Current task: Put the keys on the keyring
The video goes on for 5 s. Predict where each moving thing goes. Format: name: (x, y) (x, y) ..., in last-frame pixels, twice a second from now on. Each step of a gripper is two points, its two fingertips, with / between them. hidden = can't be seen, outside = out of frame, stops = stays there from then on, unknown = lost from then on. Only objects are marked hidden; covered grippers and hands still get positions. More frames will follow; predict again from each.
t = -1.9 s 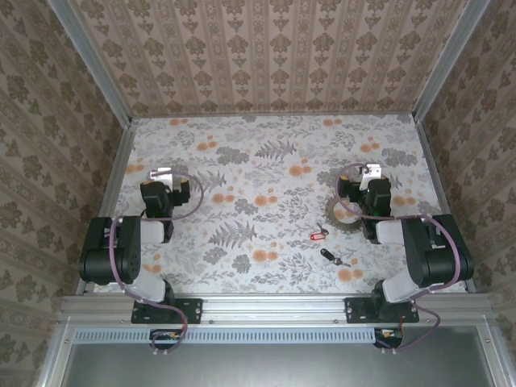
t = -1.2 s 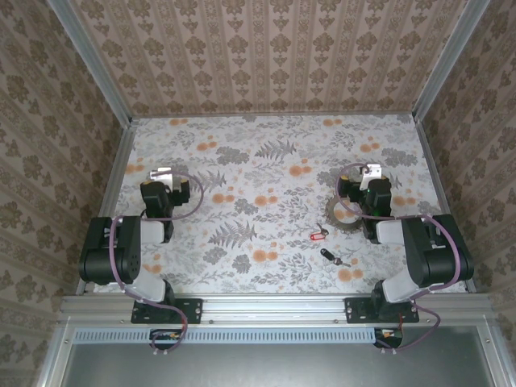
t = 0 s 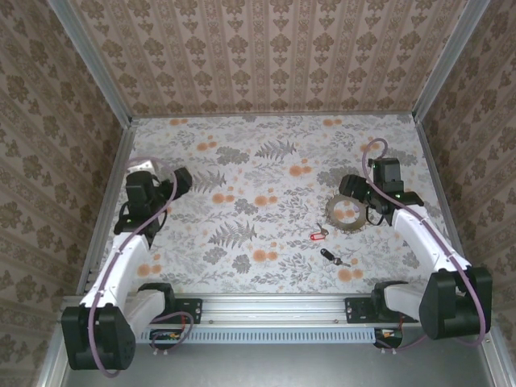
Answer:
metal keyring disc with tags: (347, 212) (347, 212) (327, 207) (299, 209) (275, 214) (272, 216) (271, 217) (271, 217) (271, 217) (270, 214) (269, 210)
robot's left gripper: (159, 184)/(183, 172) (208, 192)/(232, 188) (208, 190)/(234, 187) (203, 191)/(229, 187) (191, 195)/(219, 191) (223, 197)/(243, 194) (239, 208)/(255, 206) (247, 217)/(255, 216) (247, 219)/(253, 219) stops
robot's right gripper: (345, 184)/(367, 191) (331, 205)/(347, 212) (307, 200)/(322, 205) (264, 198)/(279, 199) (240, 220)/(256, 219) (296, 197)/(311, 202) (287, 213)/(299, 217) (286, 215)/(296, 218) (284, 213)/(292, 216) (285, 213)/(293, 216) (285, 210)/(287, 211)

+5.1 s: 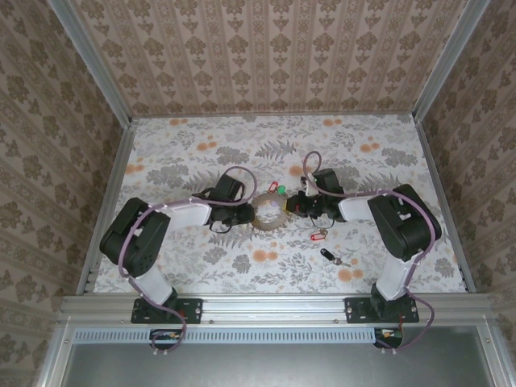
metal keyring disc with tags: (269, 210) (274, 188) (277, 167) (278, 164) (267, 159) (263, 150) (266, 145) (268, 142) (269, 144) (272, 151) (273, 162)
robot's left gripper: (246, 218)/(251, 217) (226, 196)/(245, 186) (248, 179)/(259, 168) (260, 163)/(262, 160) (258, 157)/(259, 154) (248, 146)/(249, 144) (252, 141)/(252, 138) (255, 137)/(254, 135) (252, 138)/(251, 135) (230, 155)/(239, 143) (232, 159)/(245, 154)
robot's right gripper: (284, 208)/(285, 208) (292, 187)/(292, 187) (296, 170)/(297, 170) (297, 167)/(298, 168) (302, 164)/(306, 170) (313, 160)/(327, 161) (287, 153)/(296, 161) (281, 146)/(286, 155) (281, 140)/(282, 142) (289, 145)/(290, 145) (286, 156)/(287, 156)

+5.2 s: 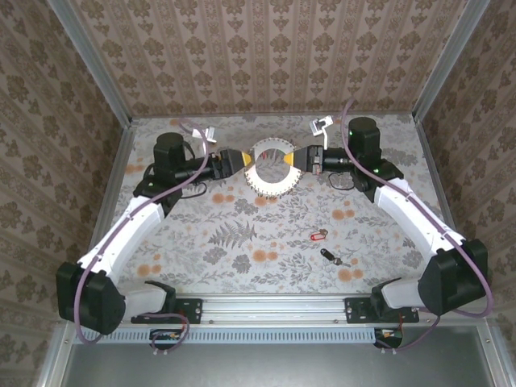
metal keyring disc with tags: (272, 167) (272, 168) (270, 164) (267, 153) (265, 145) stops
robot's left gripper: (240, 162)/(249, 159) (254, 162)/(256, 161) (255, 159)/(256, 159) (247, 150)/(247, 150) (245, 142)/(246, 142) stops
robot's right gripper: (285, 158)/(286, 158) (282, 160)/(282, 160) (281, 159)/(284, 158) (316, 154)/(330, 151) (280, 197)/(286, 189) (273, 182)/(279, 175) (274, 178)/(277, 175) (273, 173)/(277, 169) (277, 177)/(281, 173) (271, 178)/(275, 174) (272, 176)/(277, 172)

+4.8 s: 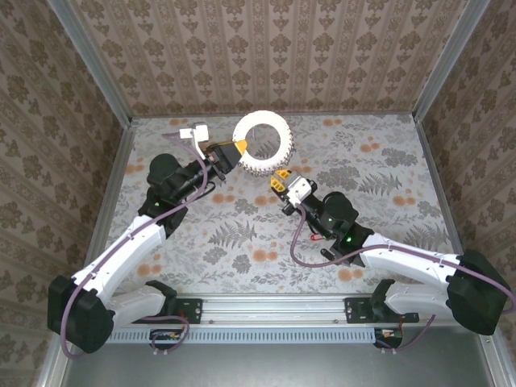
metal keyring disc with tags: (263, 143) (263, 143) (263, 143) (263, 144) (263, 144) (263, 144) (262, 143) (258, 151) (258, 164) (258, 175) (275, 202)
robot's left gripper: (243, 142)/(244, 142) (244, 143)/(244, 143) (244, 143)/(244, 143) (244, 144)/(244, 144) (244, 144)/(245, 144) (244, 143)/(244, 144) (244, 143)/(244, 144) (237, 150)/(238, 150) (237, 170)/(240, 167) (240, 186)/(245, 179) (232, 217)/(243, 205)
robot's right gripper: (272, 176)/(276, 172) (270, 179)/(277, 172) (277, 175)/(279, 173) (276, 174)/(279, 170) (271, 177)/(277, 171) (274, 172)/(277, 168) (275, 169)/(276, 168) (275, 173)/(275, 172) (275, 177)/(276, 176) (272, 177)/(273, 177) (271, 195)/(272, 194)

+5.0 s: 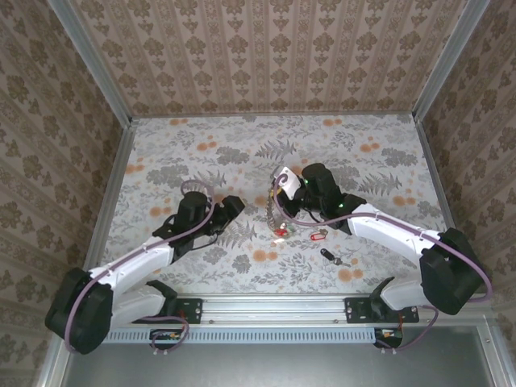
metal keyring disc with tags: (275, 202) (268, 204) (261, 207) (259, 208) (268, 220) (268, 232) stops
robot's left gripper: (233, 217)/(243, 205) (226, 201)/(238, 207) (247, 208)/(252, 219) (241, 206)/(246, 215) (249, 211)/(252, 222) (259, 212)/(261, 219) (263, 214)/(264, 220) (265, 215)/(266, 219) stops
robot's right gripper: (272, 194)/(272, 193) (266, 210)/(266, 209) (263, 201)/(263, 201) (265, 208)/(265, 208) (272, 215)/(272, 214) stops

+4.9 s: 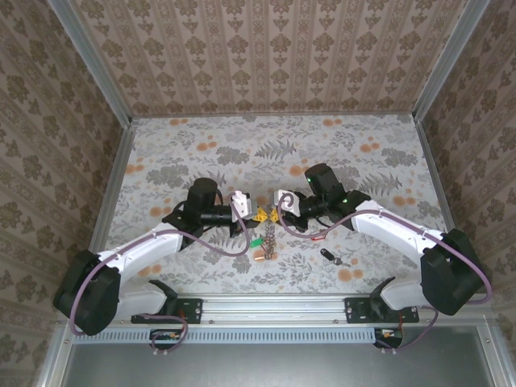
robot's right gripper: (271, 218)/(271, 218) (271, 219)/(271, 218) (271, 219)/(271, 219) (271, 219)/(271, 219) (273, 220)/(273, 219) (273, 219)/(273, 219) (275, 219)/(275, 219) (283, 216)/(285, 209) (312, 216)/(321, 214) (322, 232)/(330, 232) (323, 235)/(328, 235)

